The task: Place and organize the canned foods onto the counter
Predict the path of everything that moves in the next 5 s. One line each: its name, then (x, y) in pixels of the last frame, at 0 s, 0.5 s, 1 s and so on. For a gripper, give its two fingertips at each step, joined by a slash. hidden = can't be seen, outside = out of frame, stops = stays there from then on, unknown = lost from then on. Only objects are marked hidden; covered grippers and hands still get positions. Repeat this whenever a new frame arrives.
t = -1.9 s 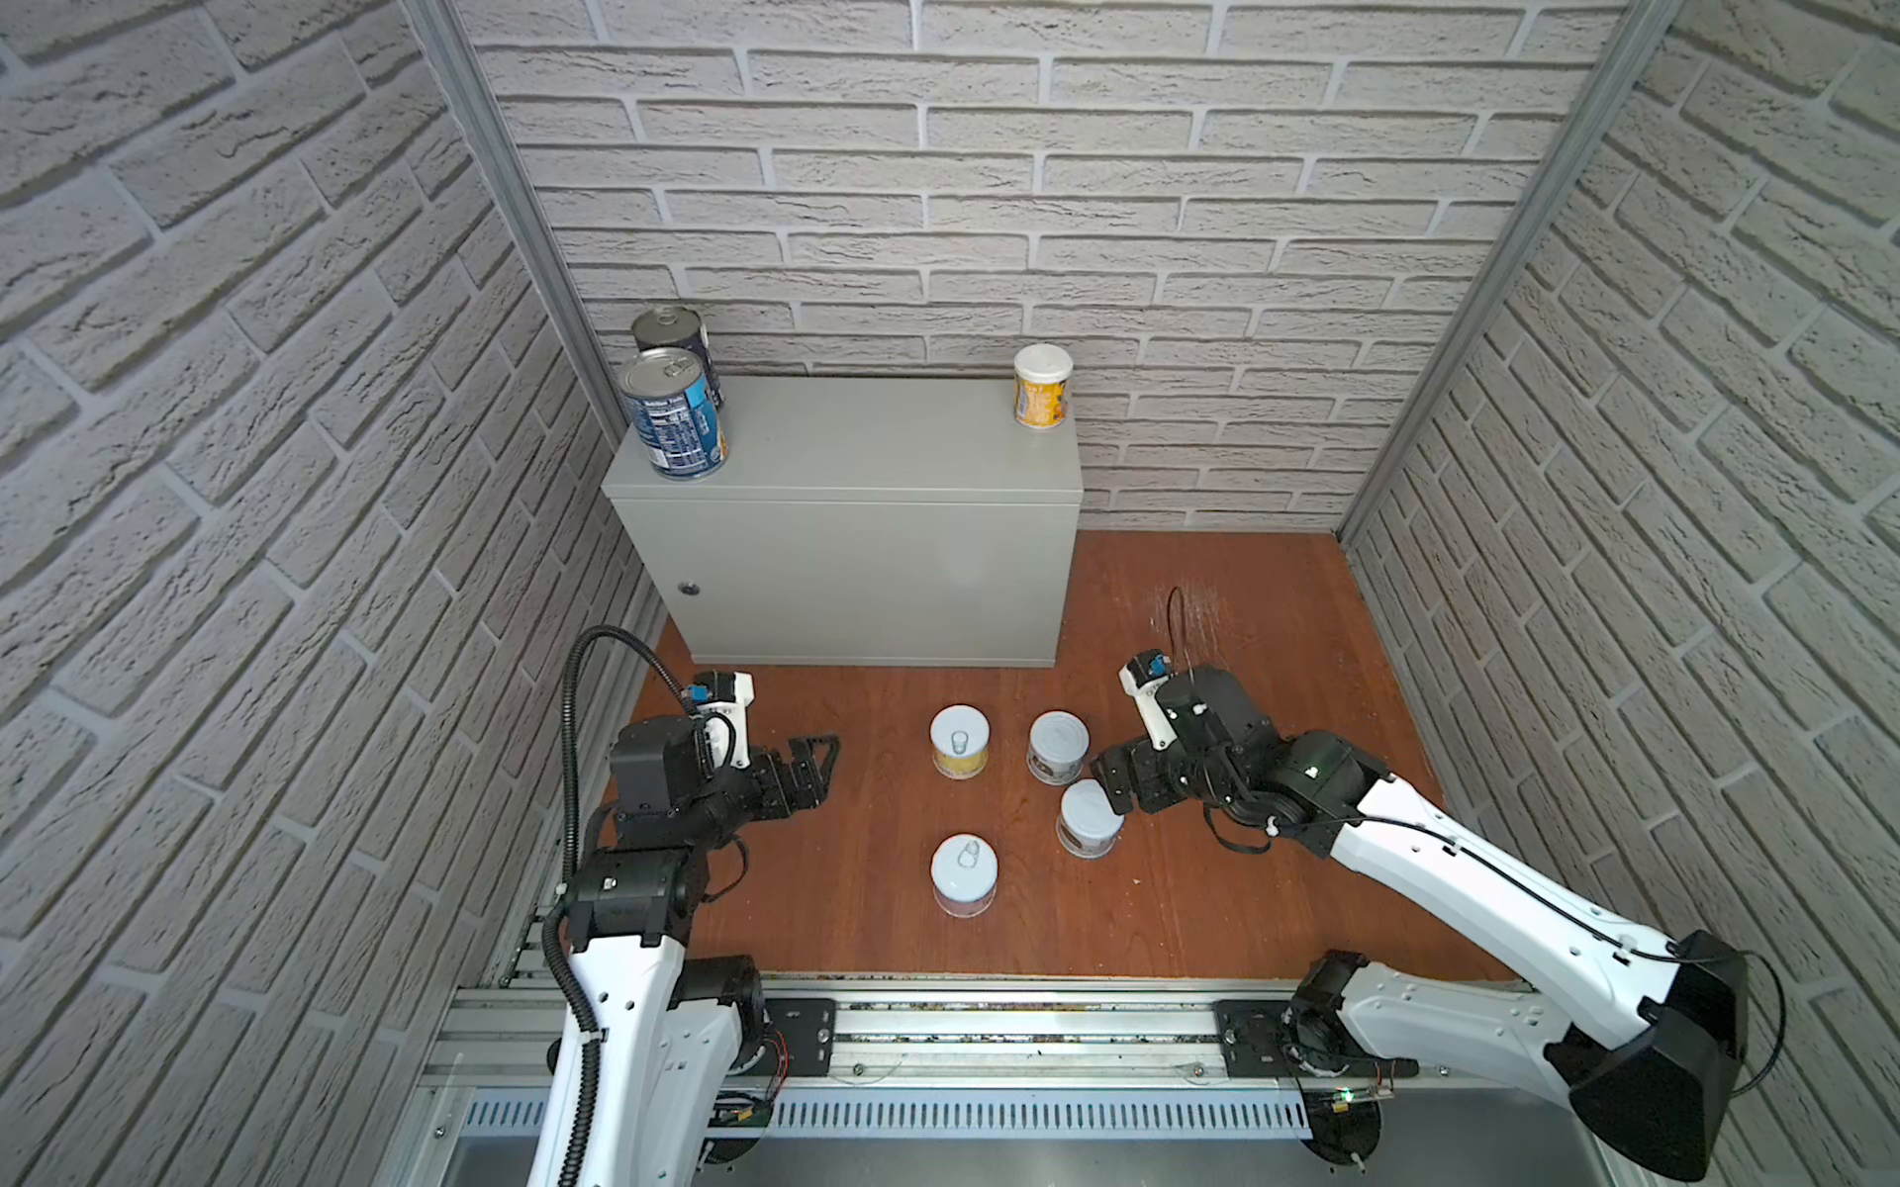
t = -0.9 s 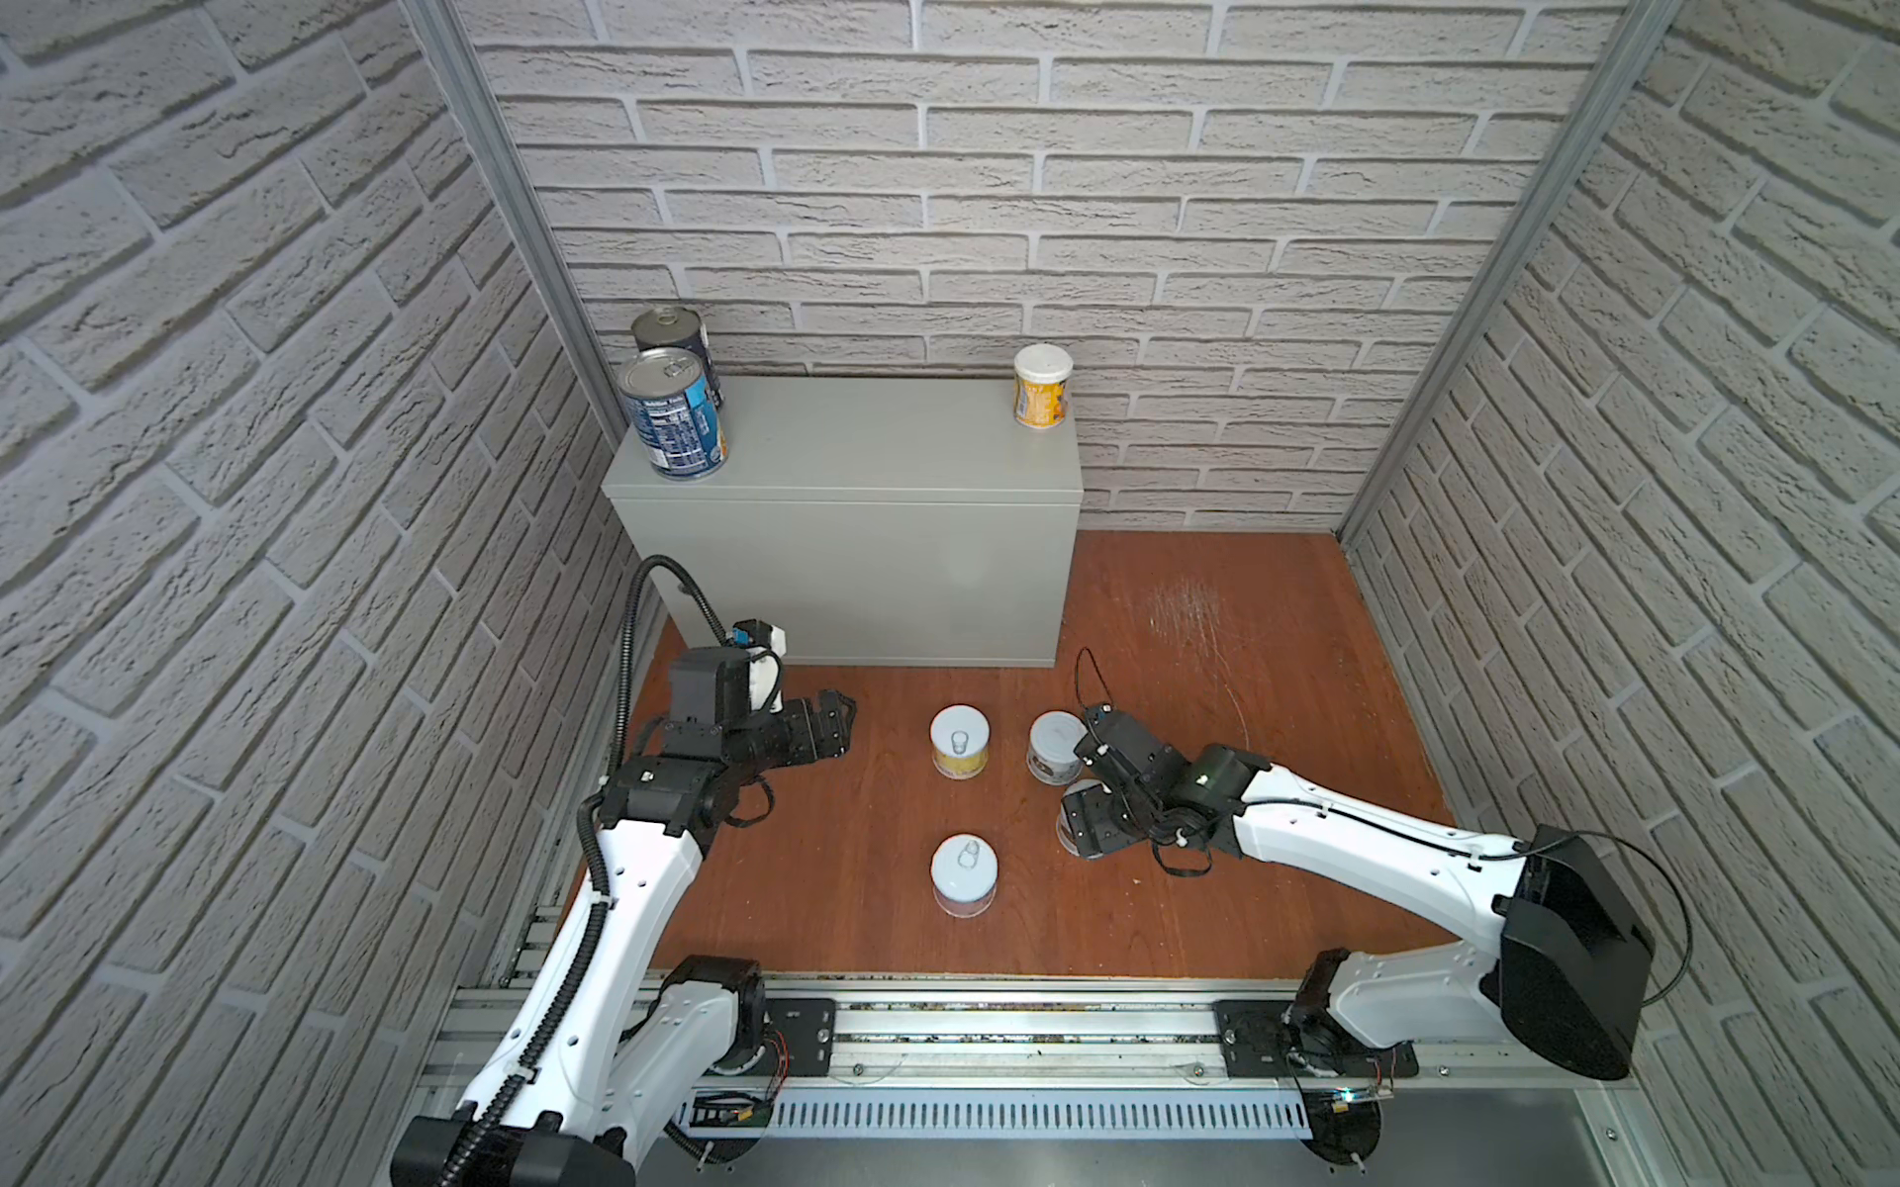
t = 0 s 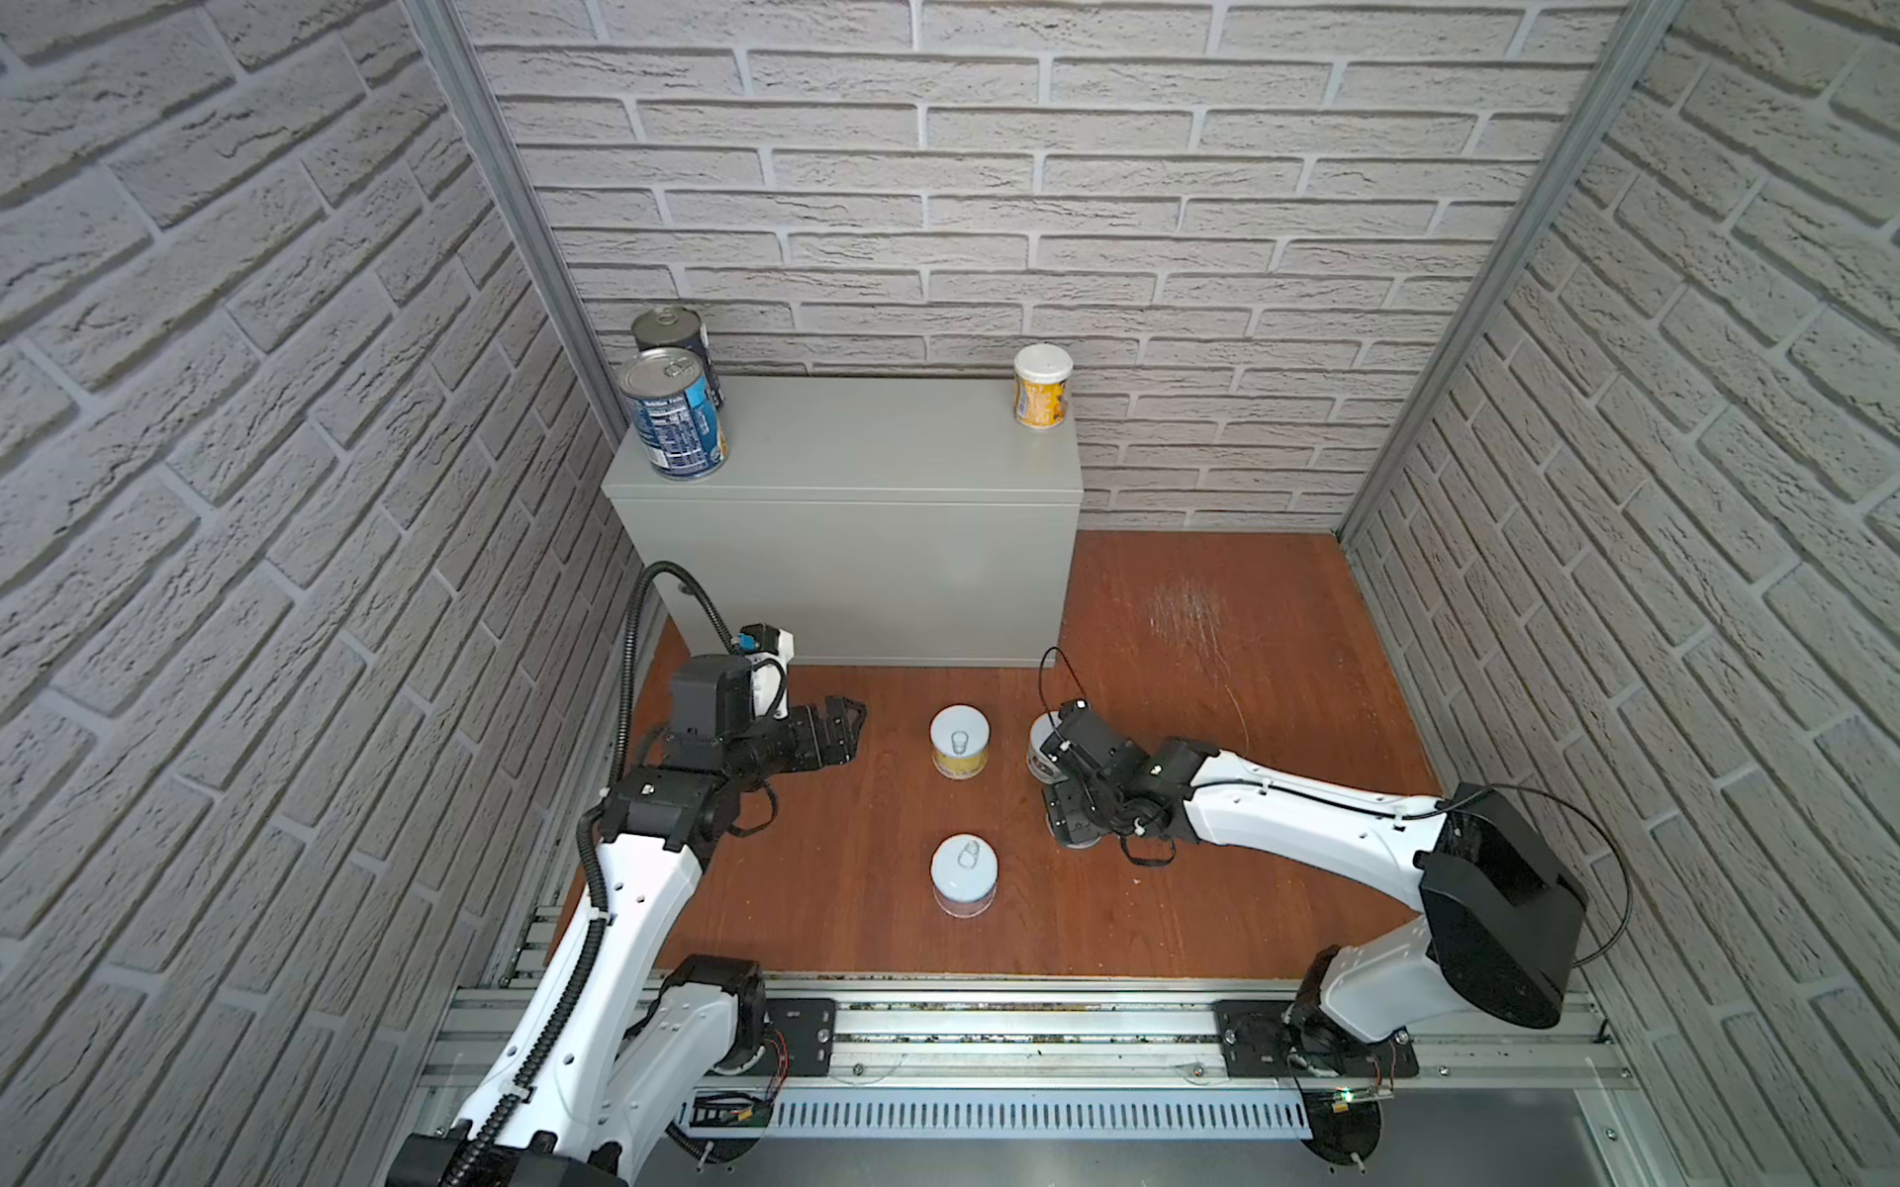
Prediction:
light blue and brown can: (1081, 813) (1069, 804) (1063, 800) (1054, 794) (1046, 787) (1039, 782) (1046, 771) (1061, 756) stops
left gripper: (864, 703)/(855, 754) (864, 703)/(855, 754) (865, 704)/(856, 754) (871, 706)/(860, 756) (890, 711)/(871, 764) (936, 744)/(905, 800) (977, 765)/(962, 810) (1013, 779)/(1030, 805) (1031, 765)/(1062, 799) (1043, 747)/(1079, 798) (1050, 737)/(1088, 793)
right gripper: (1048, 792)/(1066, 846) (1039, 780)/(1057, 837) (1035, 781)/(1055, 837) (1029, 774)/(1050, 828) (1022, 767)/(1043, 822) (1021, 761)/(1042, 818) (1034, 749)/(1045, 798) (1054, 732)/(1050, 772) stops

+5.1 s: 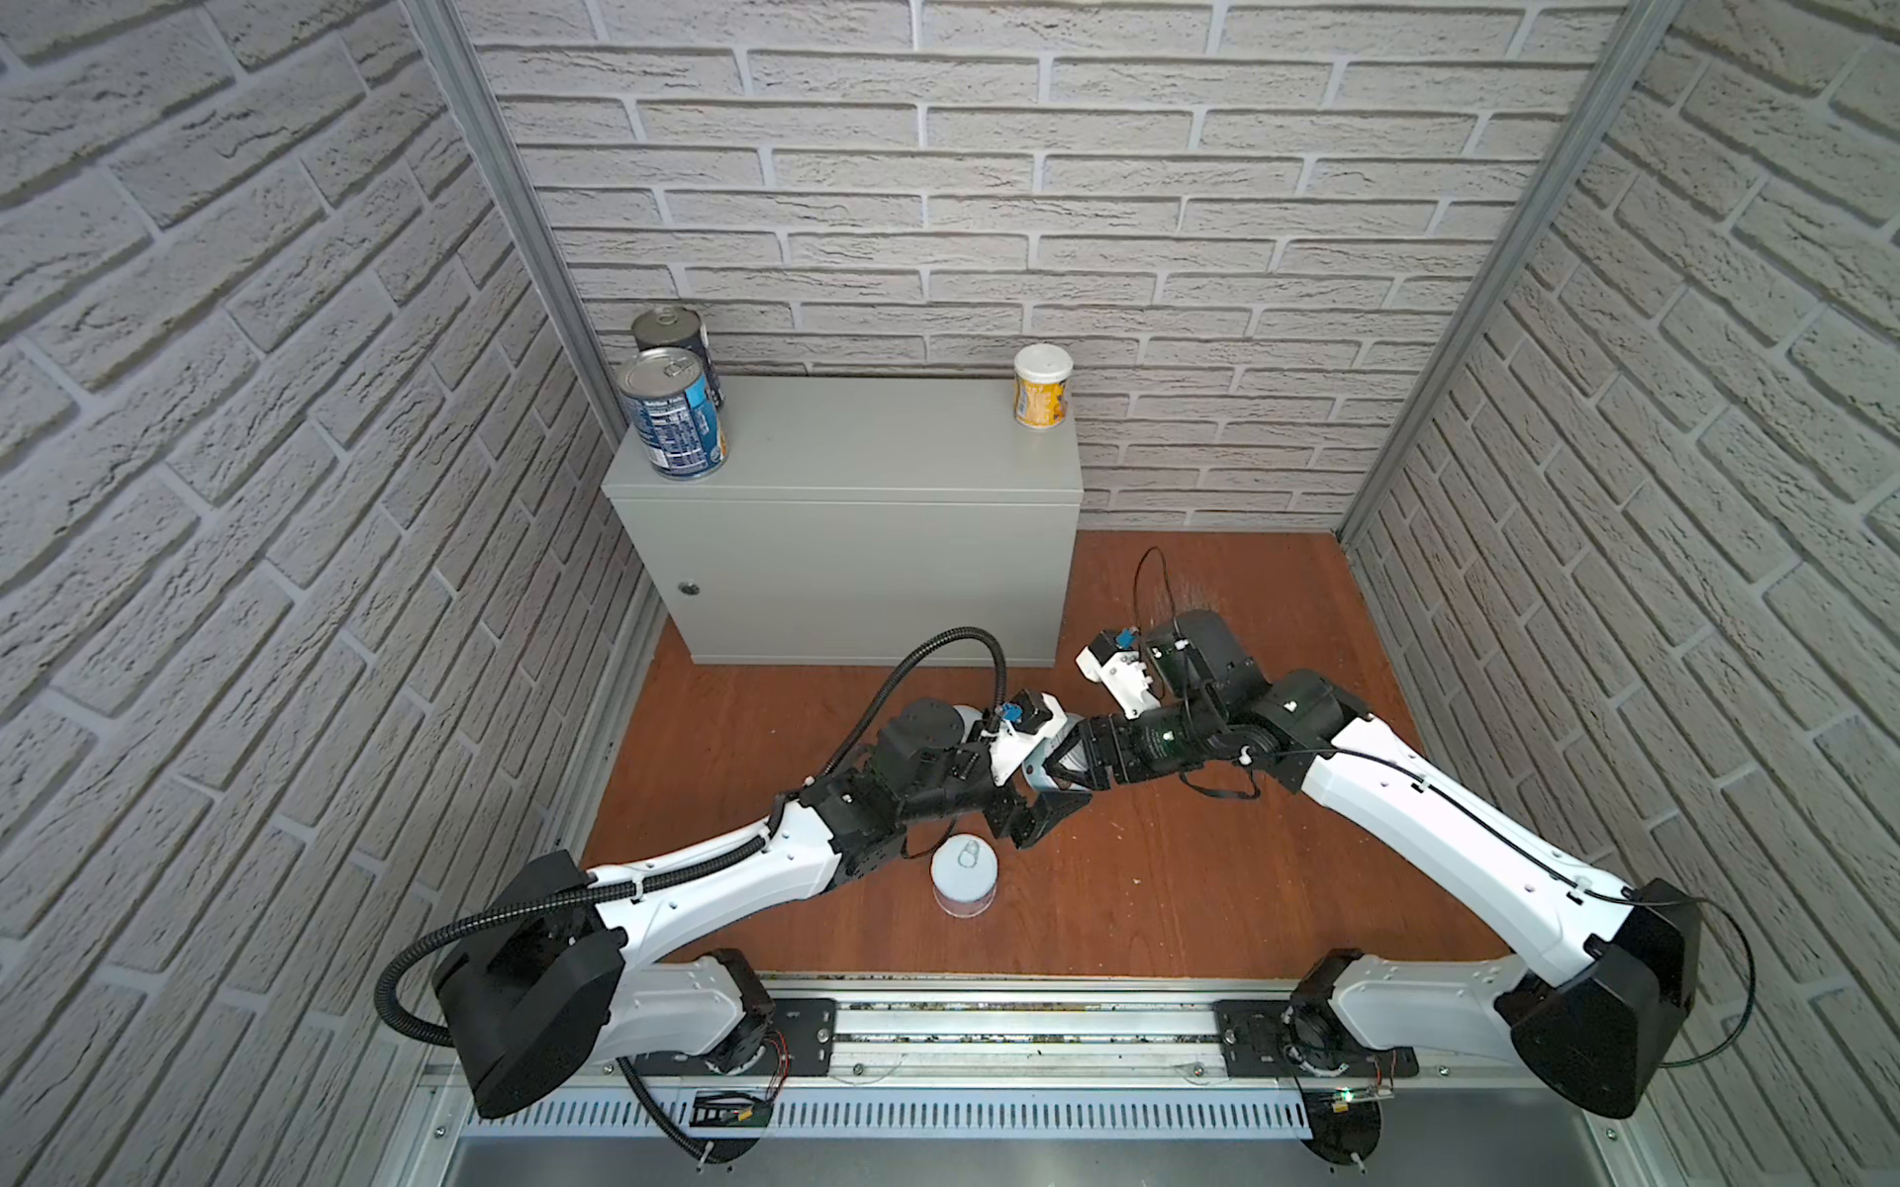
light blue and brown can: (1057, 754) (1057, 754) (1054, 754) (1050, 750) (1046, 746) (1022, 734) (991, 711) (1000, 647) (967, 521) (898, 434) (867, 414)
left gripper: (1051, 736)/(1089, 792) (1054, 733)/(1092, 788) (1051, 733)/(1087, 782) (1045, 729)/(1081, 777) (1038, 725)/(1073, 772) (1010, 710)/(1048, 762) (975, 691)/(1015, 729) (976, 634)/(1027, 664) (940, 515)/(997, 530) (872, 431)/(931, 442) (841, 413)/(900, 420)
right gripper: (1054, 730)/(1048, 769) (1054, 730)/(1048, 769) (1051, 730)/(1045, 769) (1054, 730)/(1046, 767) (1059, 730)/(1048, 766) (1077, 737)/(1068, 777) (1077, 745)/(1125, 797) (1094, 765)/(1147, 830) (1101, 778)/(1155, 847) (1102, 782)/(1158, 853) (1109, 791)/(1163, 864)

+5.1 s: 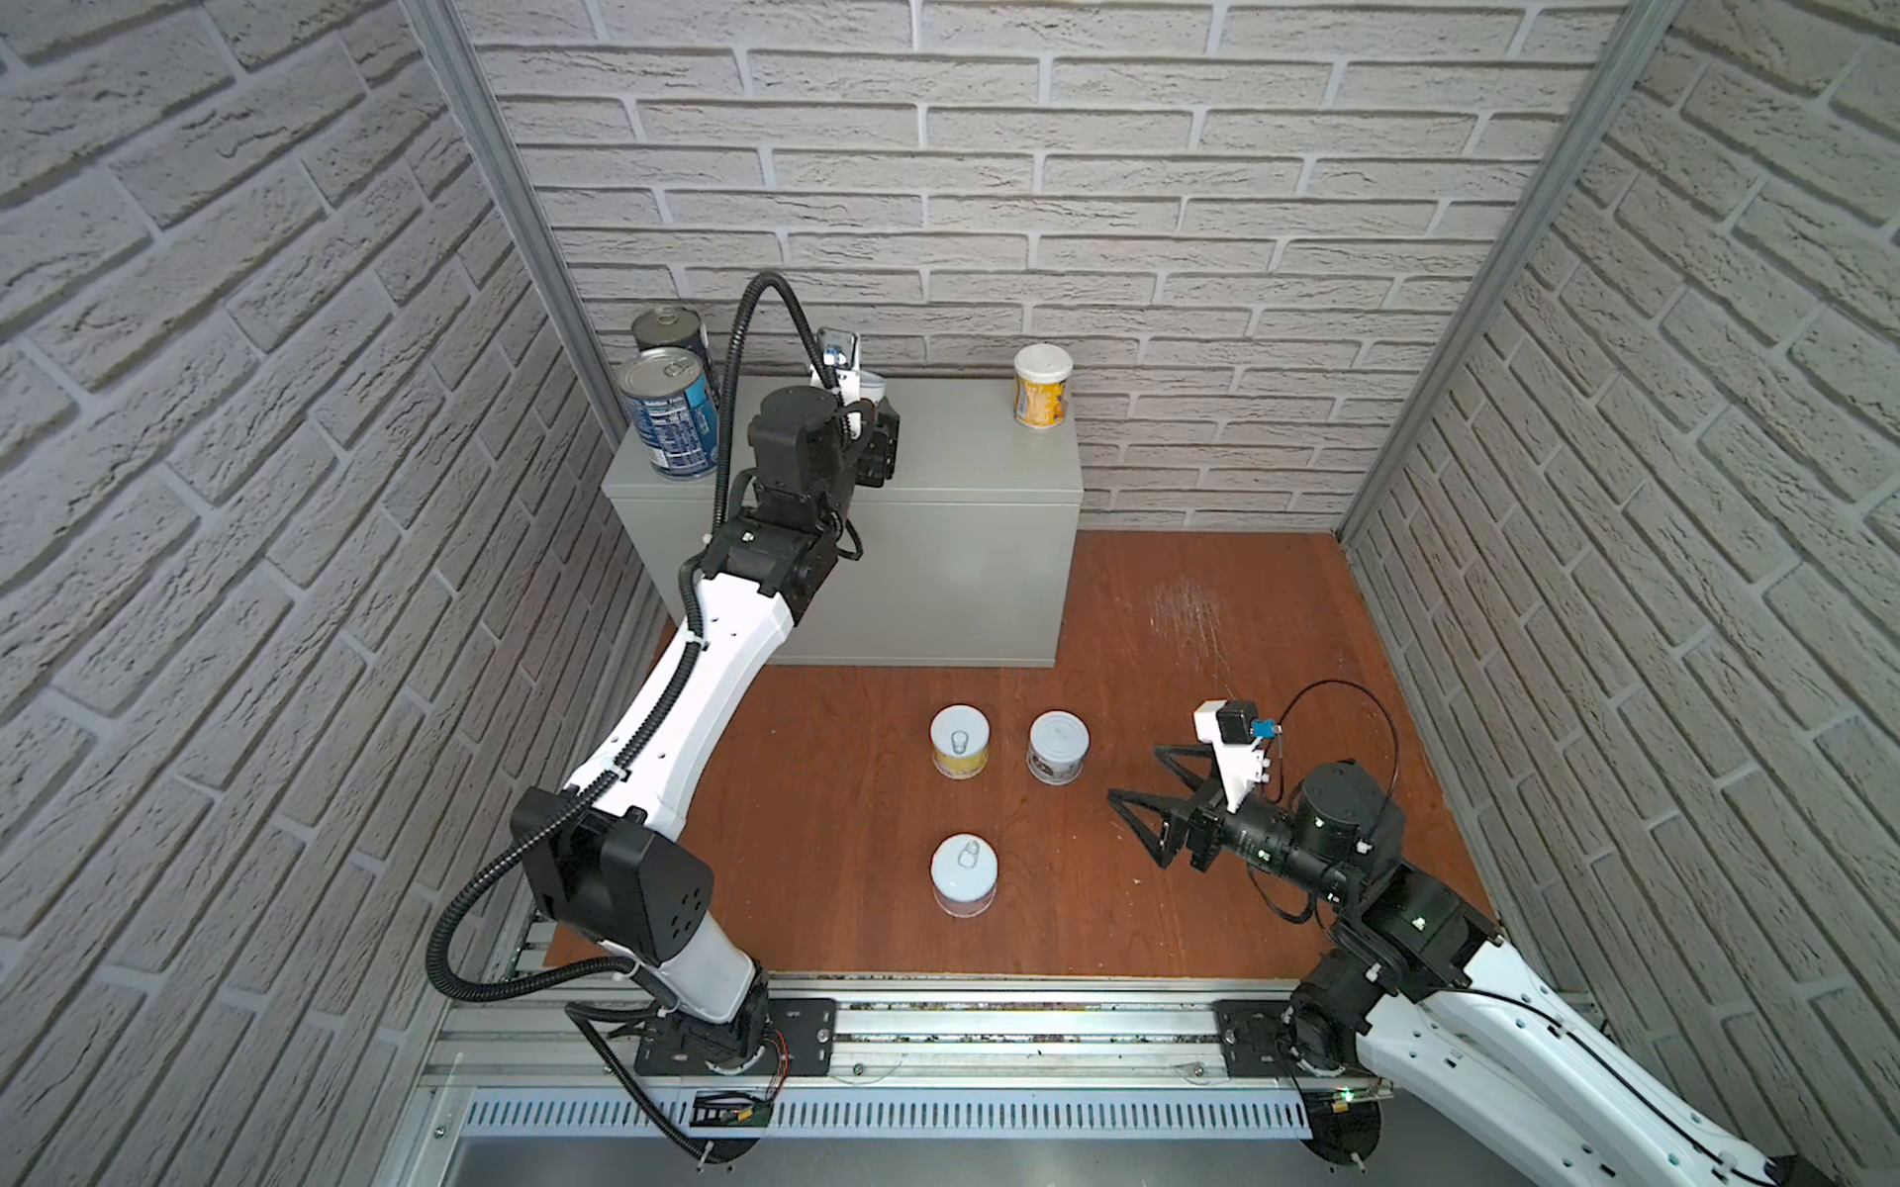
light blue and brown can: (861, 410) (849, 415) (841, 412) (820, 396) (807, 389) (787, 386) stops
left gripper: (834, 410)/(894, 415) (822, 415)/(884, 417) (815, 409)/(877, 409) (793, 396)/(856, 393) (781, 389)/(846, 383) (757, 386)/(825, 380) (745, 389)/(837, 383) (756, 406)/(850, 407) (769, 426)/(862, 431) (777, 512)/(852, 513) (784, 614)/(837, 609)
right gripper: (1110, 792)/(1164, 867) (1123, 780)/(1170, 857) (1124, 777)/(1168, 855) (1120, 777)/(1164, 855) (1122, 777)/(1167, 855) (1119, 777)/(1164, 855) (1119, 777)/(1164, 855) (1122, 781)/(1166, 859) (1125, 786)/(1169, 860) (1099, 786)/(1141, 853) (1066, 785)/(1105, 845)

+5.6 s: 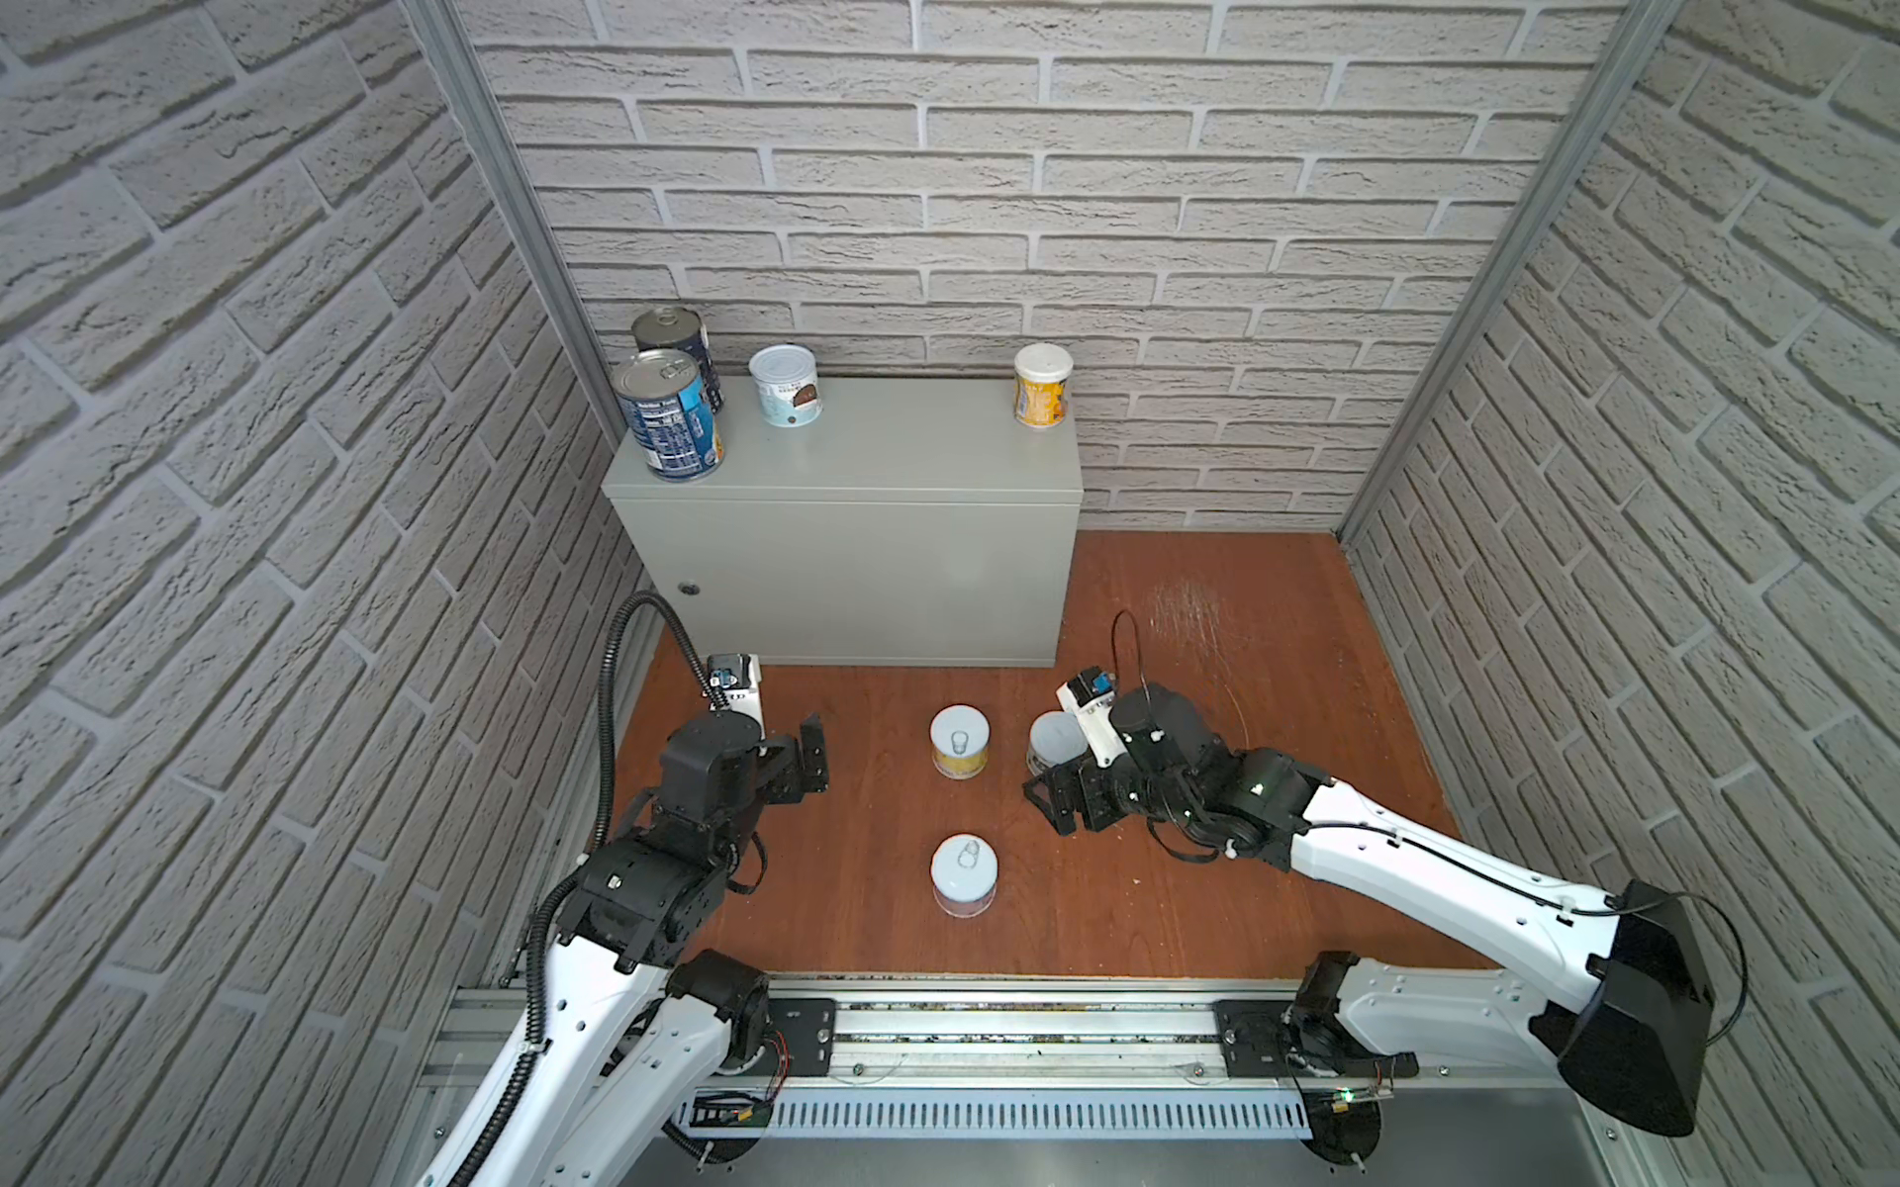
pink can: (965, 875) (965, 875) (965, 875) (965, 875) (965, 875) (965, 875) (965, 875) (978, 856) (992, 831) (1003, 807) (1009, 789)
right gripper: (1027, 783)/(1063, 834) (969, 856)/(1005, 904) (936, 883)/(972, 934) (926, 878)/(959, 929) (922, 878)/(955, 927) (922, 879)/(955, 926) (926, 872)/(959, 917) (945, 845)/(978, 892) (962, 814)/(995, 864) (977, 786)/(1006, 838) (986, 766)/(1012, 821)

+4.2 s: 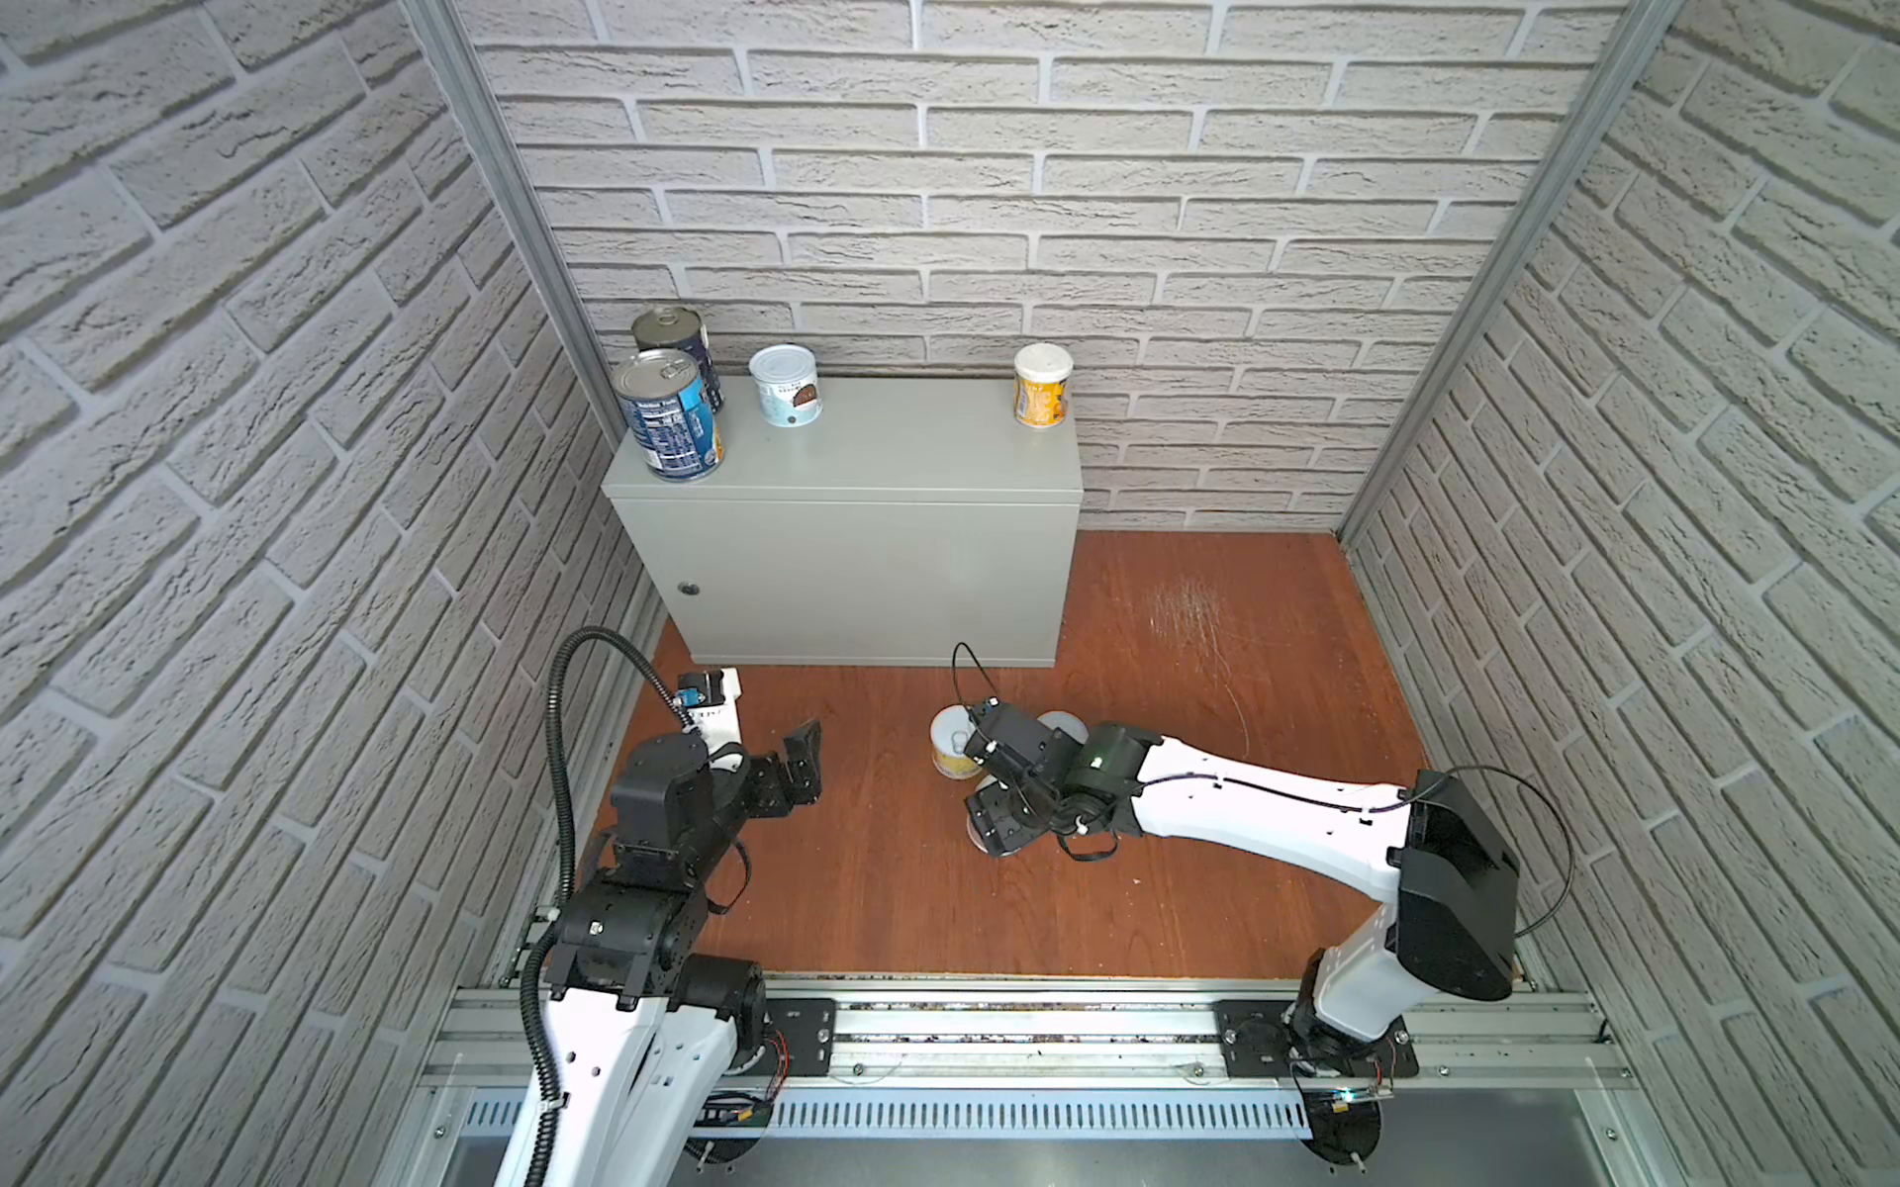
pink can: (997, 819) (1007, 799) (1009, 785) (1013, 777) (1029, 777) stops
left gripper: (790, 739)/(819, 727) (797, 736)/(827, 730) (824, 738)/(851, 738) (865, 759)/(891, 760) (915, 770)/(940, 777) (967, 791)/(996, 808) (1001, 799)/(1036, 832) (1016, 791)/(1054, 834) (1028, 780)/(1069, 829) stops
right gripper: (968, 801)/(1001, 852) (983, 776)/(1010, 829) (987, 761)/(1013, 817) (996, 753)/(1019, 807) (1018, 752)/(1038, 805) (1032, 754)/(1049, 802) stops

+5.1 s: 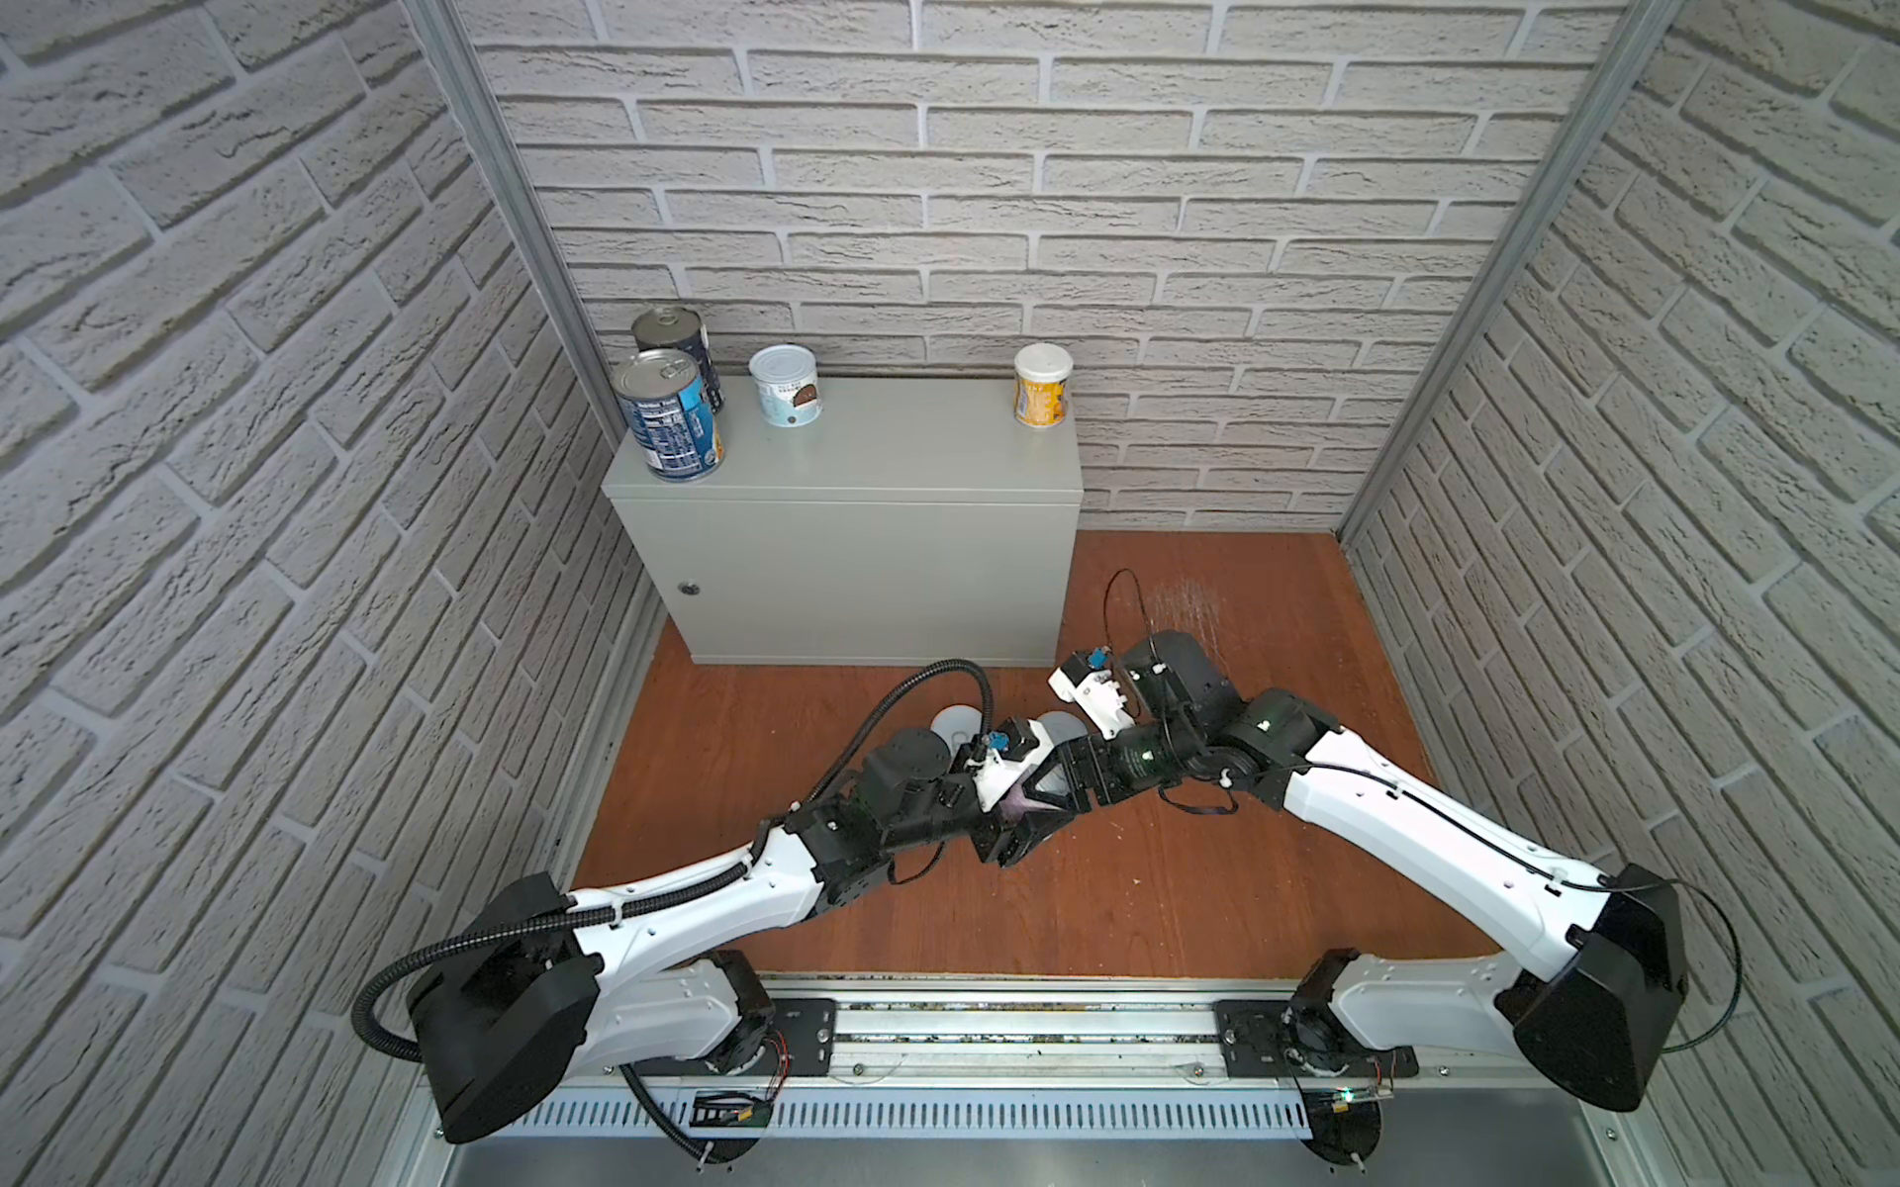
pink can: (1033, 786) (1015, 775) (997, 756) (980, 724) (965, 632) (927, 552) (901, 496) (863, 462) (819, 445) stops
left gripper: (1027, 766)/(1069, 813) (1006, 751)/(1045, 801) (983, 734)/(1025, 780) (961, 703)/(1007, 743) (941, 614)/(994, 644) (901, 540)/(961, 557) (874, 488)/(935, 497) (837, 459)/(896, 464) (791, 445)/(851, 446) stops
right gripper: (1027, 763)/(1036, 801) (1018, 751)/(1027, 786) (1033, 761)/(1070, 805) (1046, 768)/(1106, 821) (1054, 766)/(1116, 831) (1073, 776)/(1131, 846) (1082, 785)/(1138, 856) (1081, 795)/(1139, 864) stops

